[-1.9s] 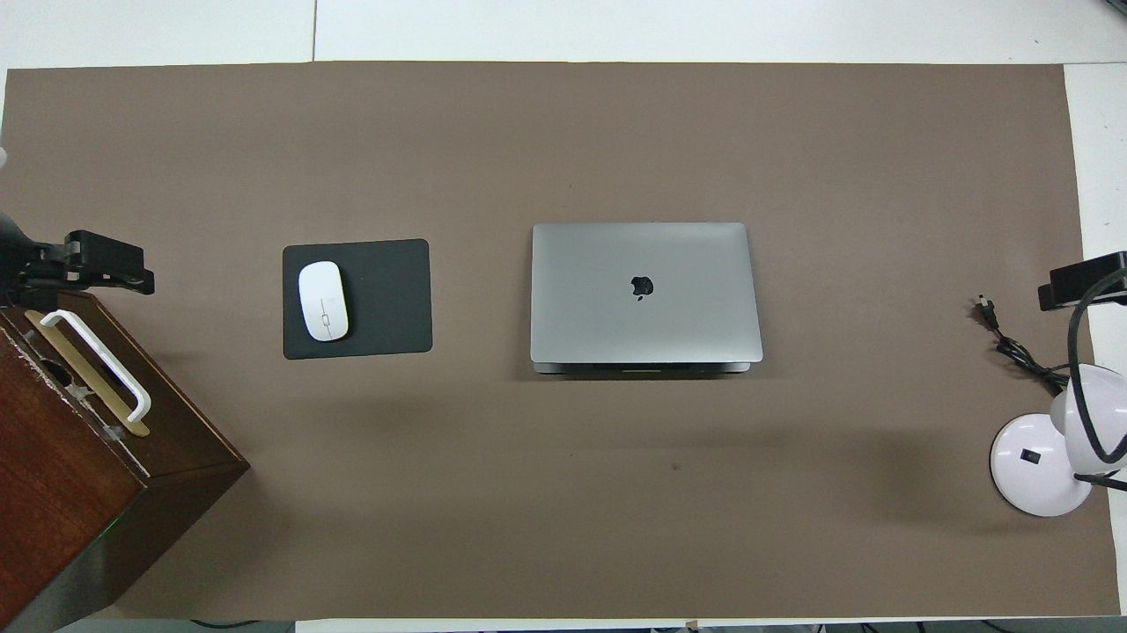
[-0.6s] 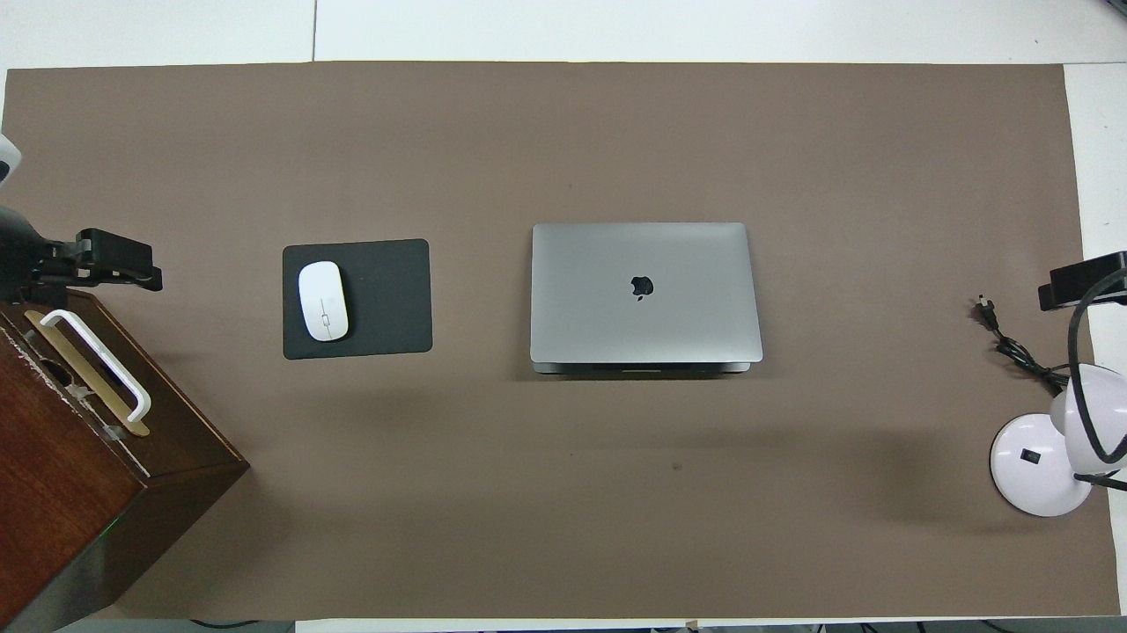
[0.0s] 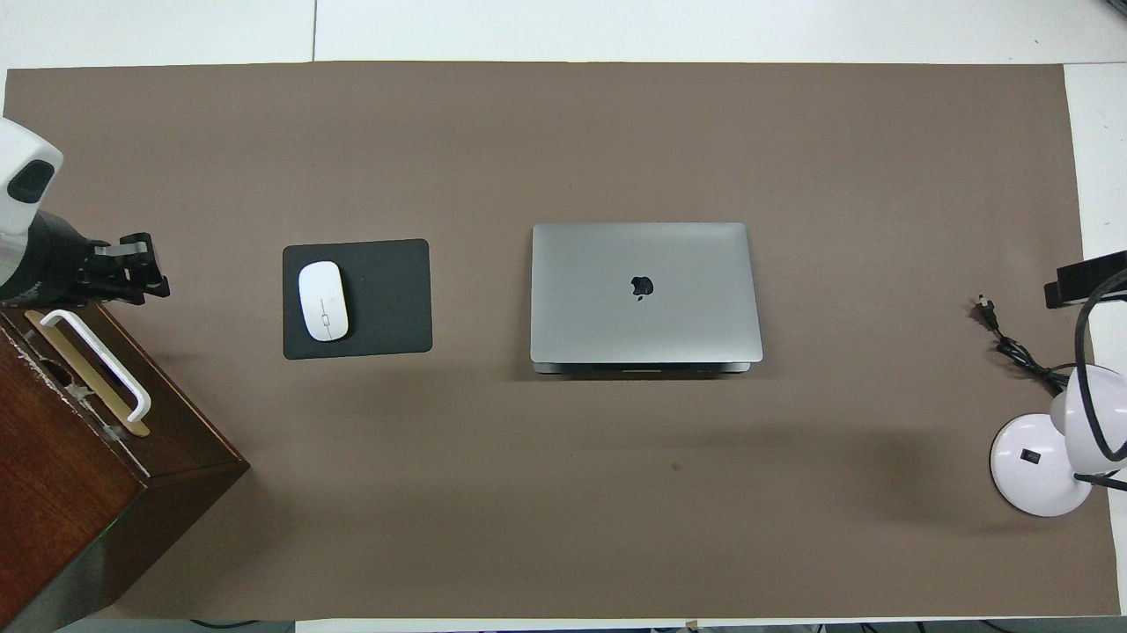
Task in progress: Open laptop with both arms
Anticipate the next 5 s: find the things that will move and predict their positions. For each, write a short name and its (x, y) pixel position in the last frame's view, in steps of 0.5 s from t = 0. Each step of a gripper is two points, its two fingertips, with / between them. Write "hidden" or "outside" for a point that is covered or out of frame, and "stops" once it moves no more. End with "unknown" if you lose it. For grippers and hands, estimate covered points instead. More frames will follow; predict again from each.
robot's left gripper: (169, 286)/(150, 293) (232, 298)/(232, 299) (319, 306)/(319, 306) (361, 298)/(361, 299) (408, 314)/(408, 315) (472, 336)/(472, 336) (493, 348)/(493, 349) (517, 356)/(517, 356) (531, 352)/(531, 353) (540, 345)/(540, 345) (549, 349)/(550, 350)
robot's right gripper: outside/(1057, 288) (1071, 209)/(982, 209) (916, 176)/(844, 161) (787, 179)/(734, 139) (692, 215)/(661, 161) (682, 304)/(654, 252) (681, 383)/(650, 332) (676, 414)/(643, 363) (691, 403)/(659, 353) (731, 369)/(699, 323) (729, 366)/(697, 321)

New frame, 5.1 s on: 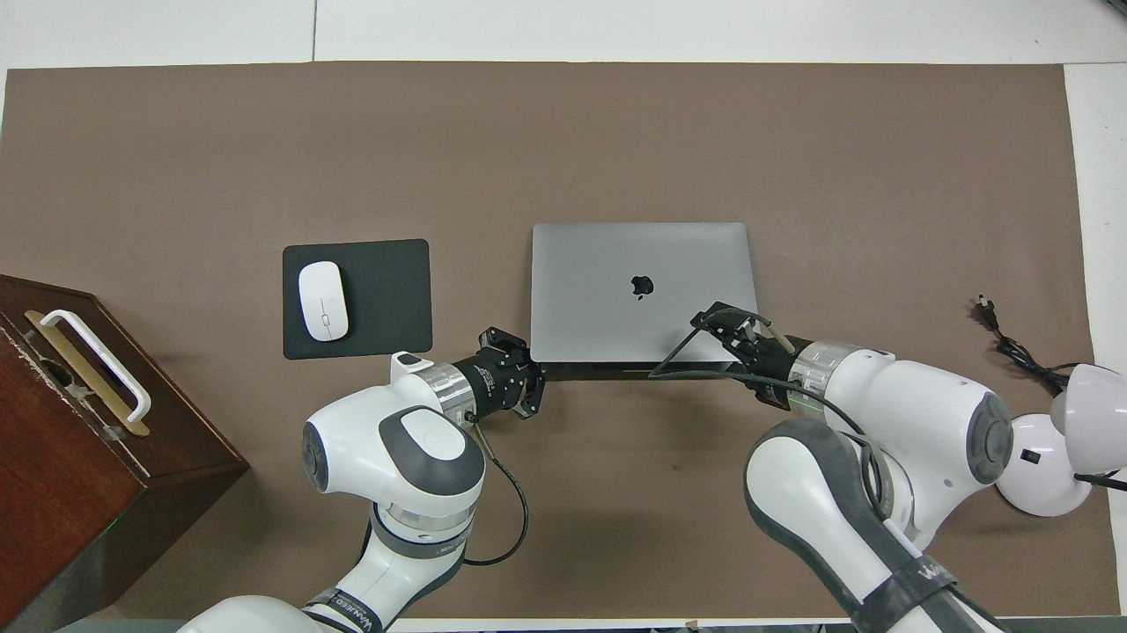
silver laptop: (645, 297) (645, 297) (645, 297) (645, 297) (645, 297) (645, 297) (645, 297) (645, 295) (645, 290) (645, 278) (646, 270)
robot's right gripper: (729, 366)/(697, 320) (728, 364)/(696, 319) (728, 362)/(696, 317) (727, 358)/(696, 312) (724, 336)/(693, 289) (720, 304)/(691, 255) (727, 277)/(699, 224) (735, 249)/(709, 193) (751, 212)/(728, 152) (751, 191)/(729, 130) (749, 178)/(728, 116)

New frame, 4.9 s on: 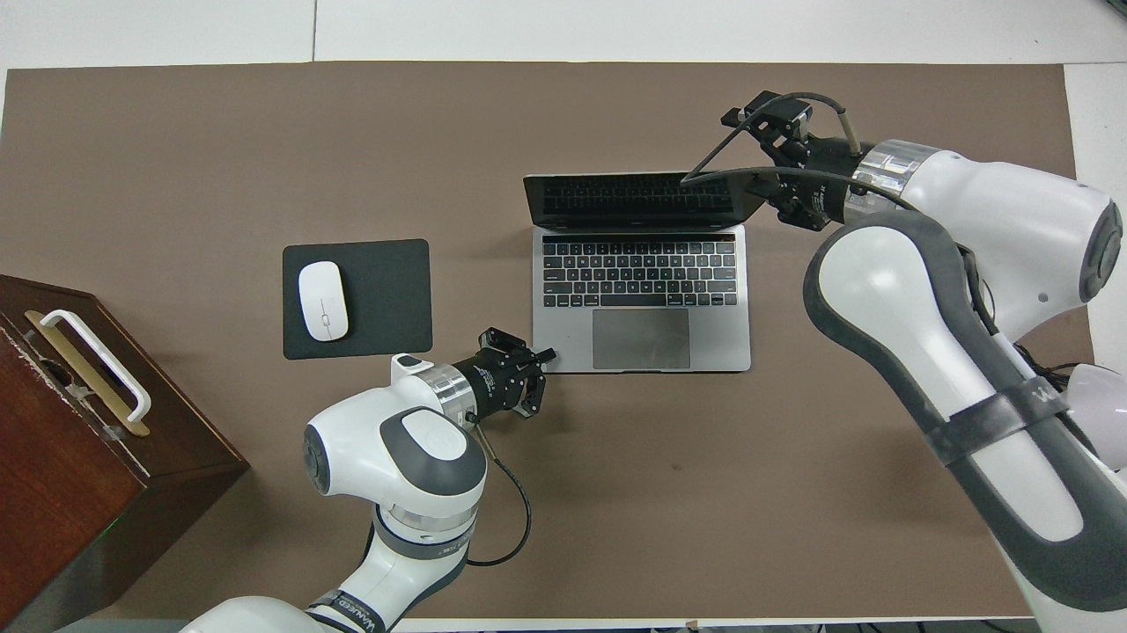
robot's left gripper: (549, 349)/(550, 350) (549, 349)/(550, 350) (549, 349)/(550, 350) (548, 346)/(549, 346) (542, 317)/(543, 317) (491, 259)/(491, 259) (378, 199)/(378, 200) (232, 139)/(232, 140) (194, 130)/(194, 131) (156, 195)/(156, 196) (138, 242)/(138, 243)
robot's right gripper: (749, 181)/(727, 120) (753, 170)/(732, 107) (744, 178)/(721, 113) (762, 180)/(742, 100) (849, 185)/(826, 96) (943, 192)/(902, 110) (1021, 216)/(942, 175) (1099, 225)/(999, 213) (1106, 254)/(1007, 245) (1095, 267)/(997, 260) (1112, 257)/(1011, 263)

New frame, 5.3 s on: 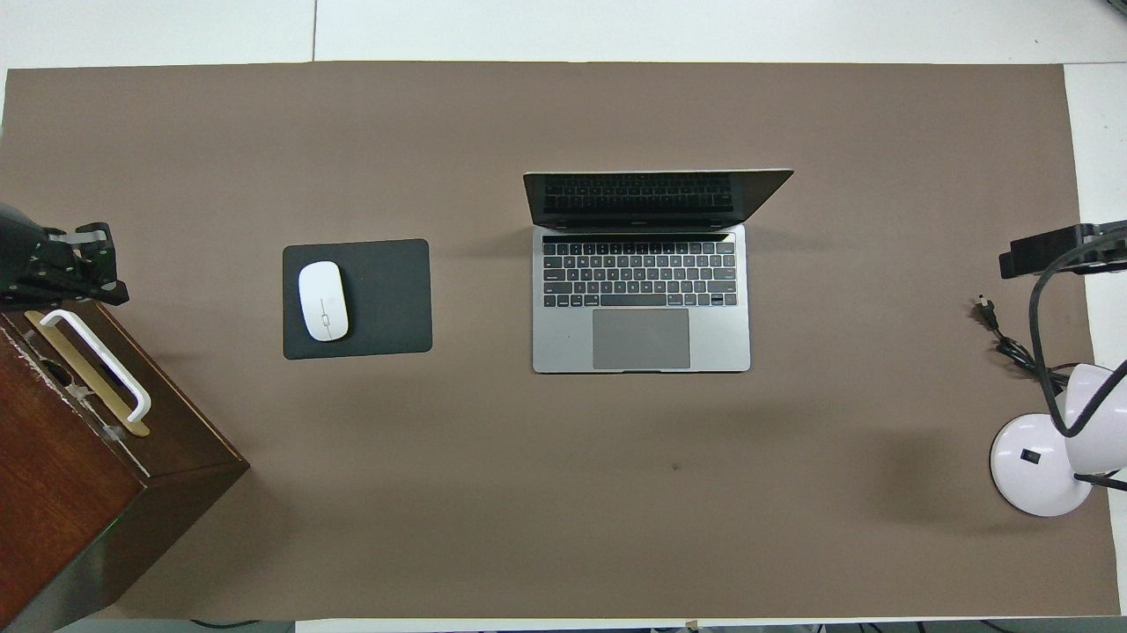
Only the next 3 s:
robot's left gripper: (117, 293)/(117, 293) (174, 307)/(126, 327) (198, 291)/(116, 323) (196, 284)/(118, 317) (185, 290)/(98, 321) (199, 304)/(111, 333) (162, 286)/(70, 315)
robot's right gripper: (1110, 259)/(1010, 265) (1107, 284)/(1008, 290) (1115, 286)/(1015, 291) stops

